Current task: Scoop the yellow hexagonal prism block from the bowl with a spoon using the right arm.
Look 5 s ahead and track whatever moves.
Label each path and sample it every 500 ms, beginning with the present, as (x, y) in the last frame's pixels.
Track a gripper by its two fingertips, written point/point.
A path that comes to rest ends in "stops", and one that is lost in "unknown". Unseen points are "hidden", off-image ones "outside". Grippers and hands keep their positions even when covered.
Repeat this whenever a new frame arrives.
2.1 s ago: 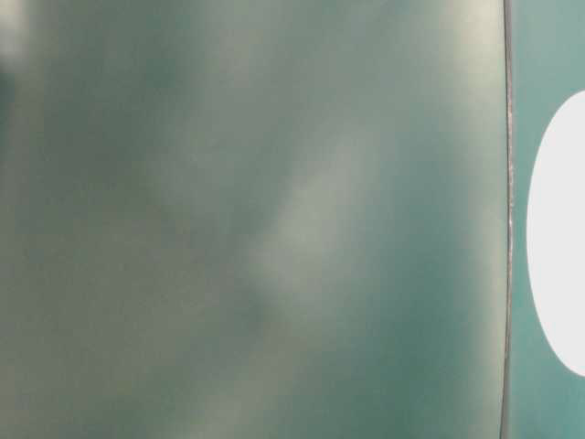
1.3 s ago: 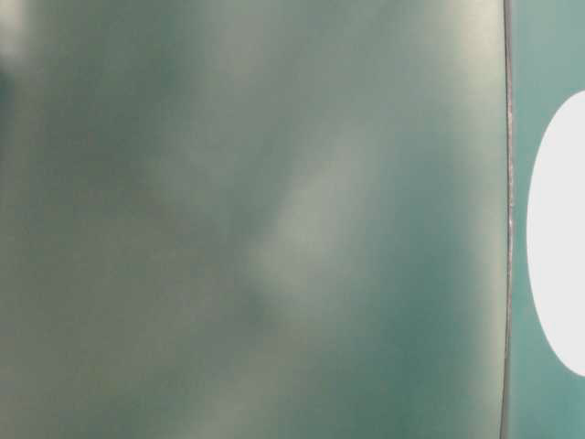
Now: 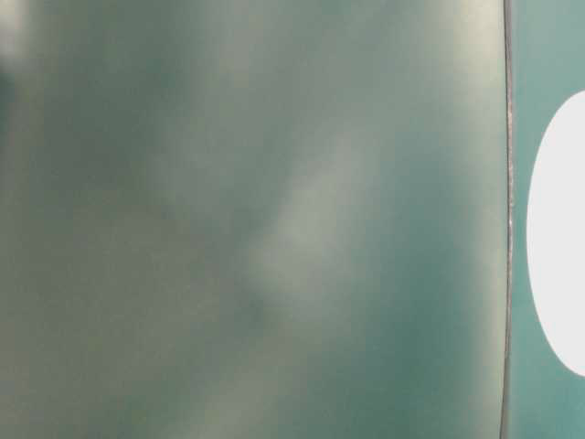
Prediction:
robot's right gripper: outside outside/(356, 8) outside outside outside outside outside outside outside outside outside

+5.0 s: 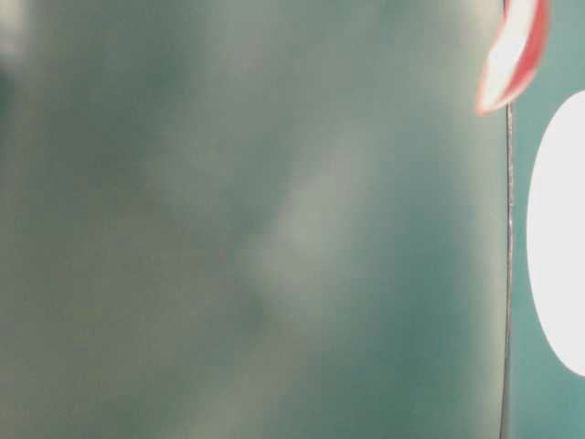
red plastic spoon: (515, 46) (454, 82) (487, 116) (514, 134) (532, 127) (539, 118) (554, 131) (556, 173) (551, 209) (544, 247) (527, 254)
yellow hexagonal block: hidden hidden hidden hidden hidden hidden hidden hidden hidden (582, 332) (563, 339)
robot's right gripper: outside (409, 8)/(411, 28) (431, 62)/(431, 73) (487, 125)/(485, 132) (515, 120)/(506, 119) (537, 114)/(526, 114) (565, 127)/(550, 125) (561, 190)/(546, 183) (538, 234)/(526, 221) (501, 249)/(493, 235) (479, 250)/(474, 236)

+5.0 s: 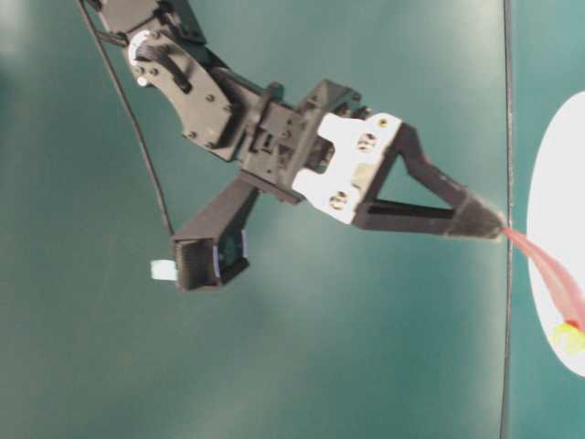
red plastic spoon: (531, 252) (434, 283) (344, 243) (254, 202) (225, 177) stops
yellow hexagonal block: (569, 338) (455, 362) (355, 304) (255, 246) (222, 214) stops
robot's right gripper: (482, 250)/(476, 236) (386, 269)/(389, 254) (259, 258)/(274, 246) (192, 161)/(215, 159) (180, 127)/(205, 129) stops

